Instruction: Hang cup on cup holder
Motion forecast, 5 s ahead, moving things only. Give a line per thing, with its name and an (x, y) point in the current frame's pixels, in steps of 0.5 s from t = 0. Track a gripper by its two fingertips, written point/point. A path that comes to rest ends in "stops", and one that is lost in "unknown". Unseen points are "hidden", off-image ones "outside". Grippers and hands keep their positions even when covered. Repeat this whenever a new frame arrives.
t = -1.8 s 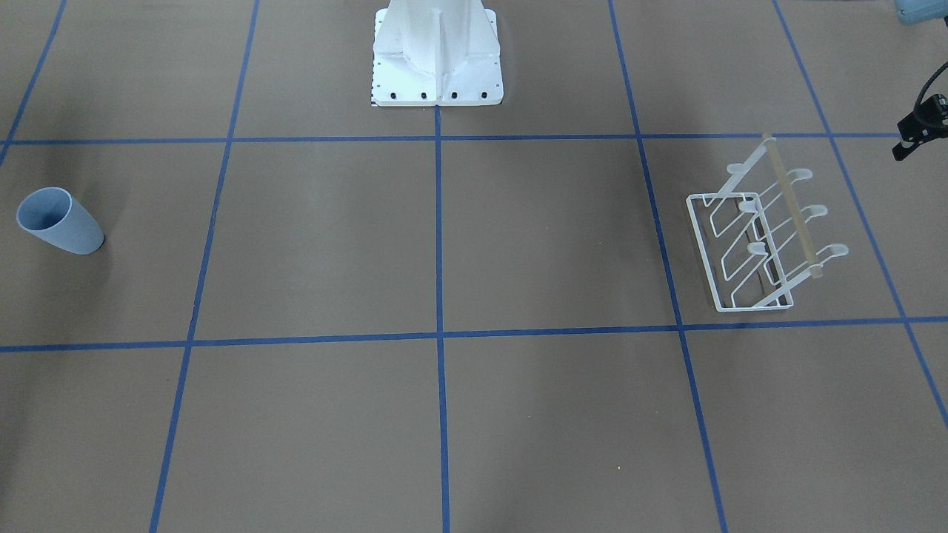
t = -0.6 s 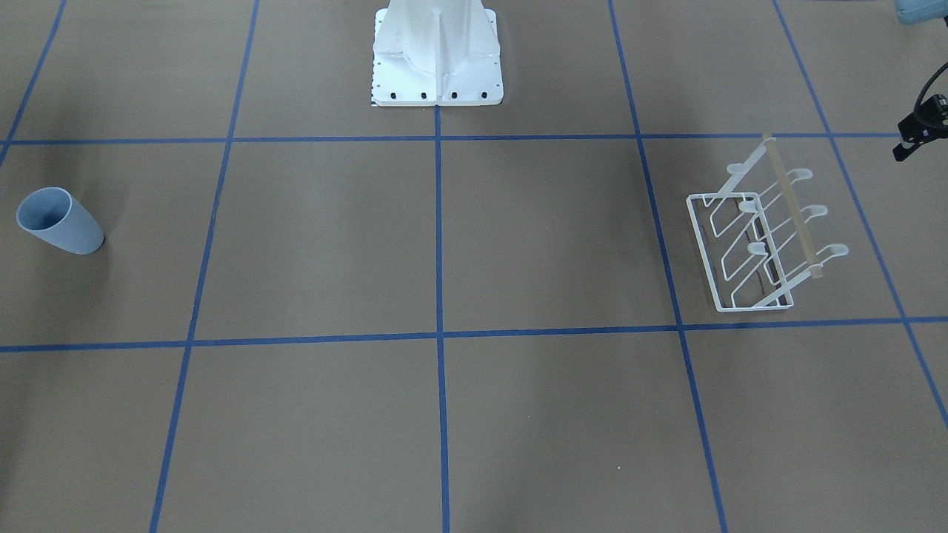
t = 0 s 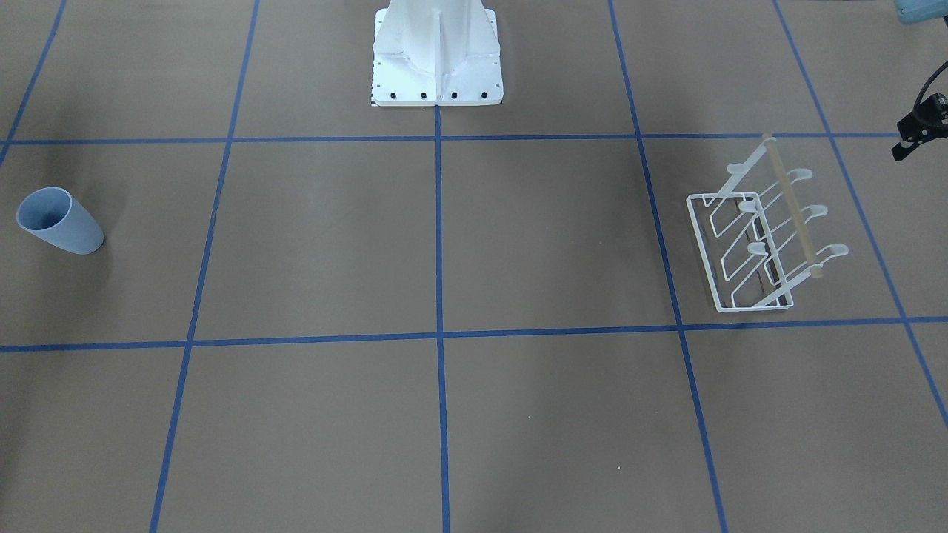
robot's right gripper: outside outside outside outside outside (6, 202)/outside (43, 202)/outside (51, 203)/outside (52, 209)/outside (58, 216)/(12, 224) (48, 220)/(45, 220)

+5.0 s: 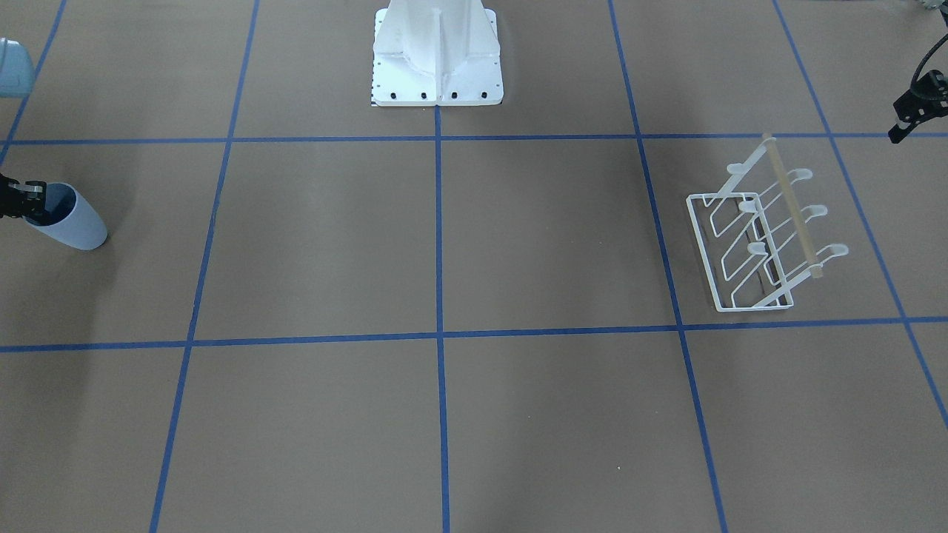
light blue cup: (67, 218) (103, 202) (140, 189) (176, 181) (239, 161) (314, 134) (370, 95) (404, 41) (416, 23) (422, 15) (427, 7)
robot's left gripper: outside/(899, 132) outside/(898, 133) outside/(887, 141) (919, 156)/(862, 151) (820, 160)/(774, 155) (708, 141)/(671, 130) (593, 111)/(560, 93) (559, 105)/(546, 77) (529, 75)/(532, 38) (495, 46)/(495, 1) (478, 29)/outside
robot's right gripper: (48, 220)/(45, 220) (67, 206)/(64, 206) (128, 192)/(126, 193) (184, 180)/(182, 180) (258, 166)/(256, 166) (341, 122)/(340, 122) (379, 75)/(378, 76) (393, 38)/(392, 39) (409, 11)/(409, 12) (415, 2)/(415, 4) outside

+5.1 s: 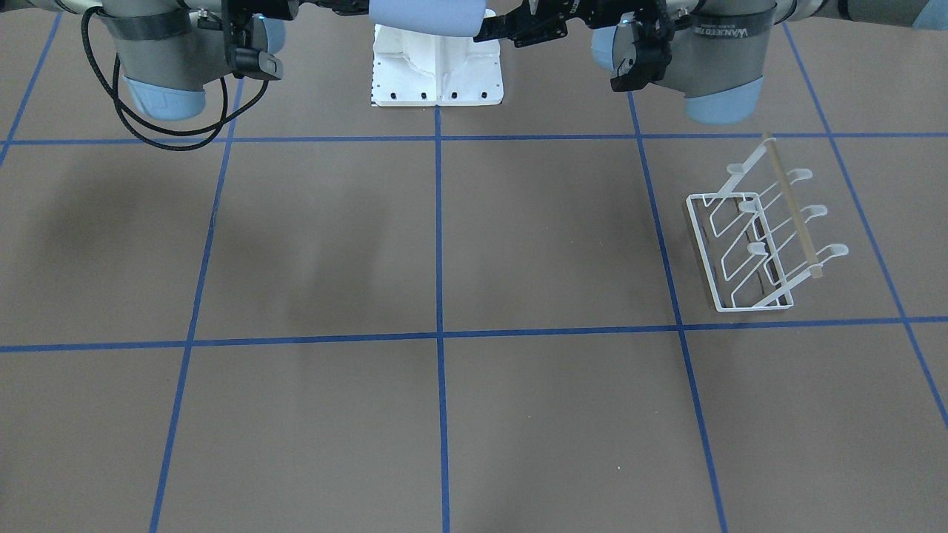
light blue cup: (427, 6) (428, 4) (429, 2) (426, 5) (423, 8) (444, 24) (512, 79) (628, 177) (760, 255) (816, 278) (811, 261)
robot's left gripper: (476, 27)/outside (470, 19)/outside (464, 15)/outside (458, 5)/outside (461, 5)/outside (470, 11)/outside (521, 71)/(525, 43) (642, 159)/(640, 135) (801, 232)/(782, 220) (856, 249)/(817, 243) (862, 234)/(817, 229)
robot's right gripper: outside outside outside outside outside outside/(347, 13) (253, 63)/(272, 105) (156, 183)/(153, 220) (68, 249)/(39, 277) (23, 277)/outside outside

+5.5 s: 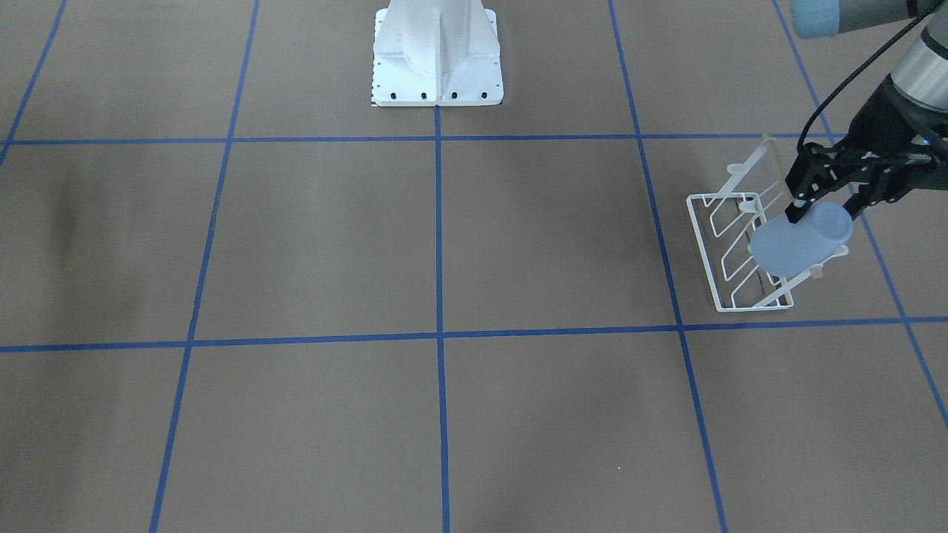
light blue cup: (800, 240) (786, 238) (774, 238) (768, 243) (760, 248) (748, 253) (736, 259) stops
robot's left gripper: (842, 214)/(796, 211) (819, 213)/(774, 209) (815, 215)/(771, 212) (804, 220)/(760, 218) (799, 225)/(756, 223) (798, 227)/(753, 225) (808, 221)/(747, 217) (890, 215)/(823, 205) outside/(886, 207) outside/(897, 200) (945, 188)/(885, 180)

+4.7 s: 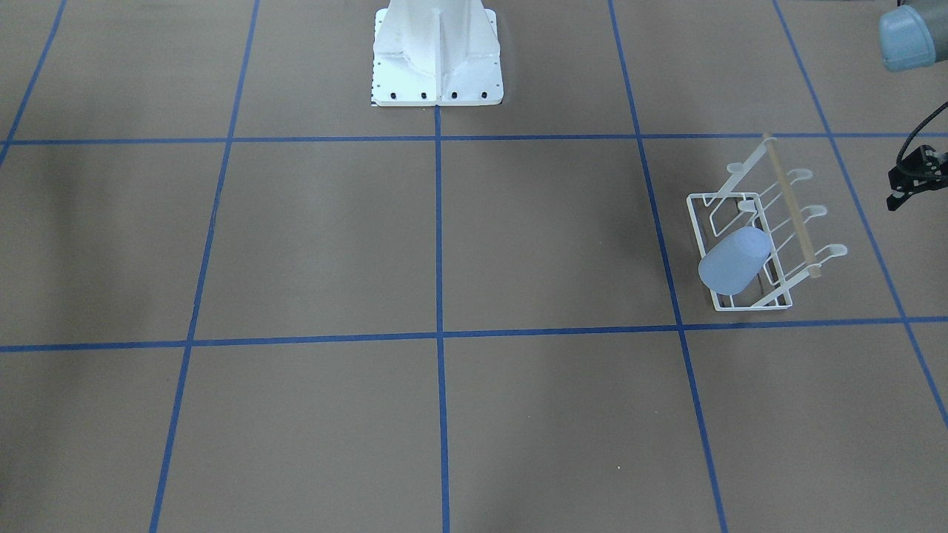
robot's left gripper: outside/(889, 193) (947, 185)/(888, 178) outside/(903, 176) outside/(908, 177) outside/(914, 178) outside/(912, 179) outside/(897, 177) (943, 174)/(893, 174) (944, 176)/(894, 175) (946, 177)/(895, 176) outside/(908, 181)

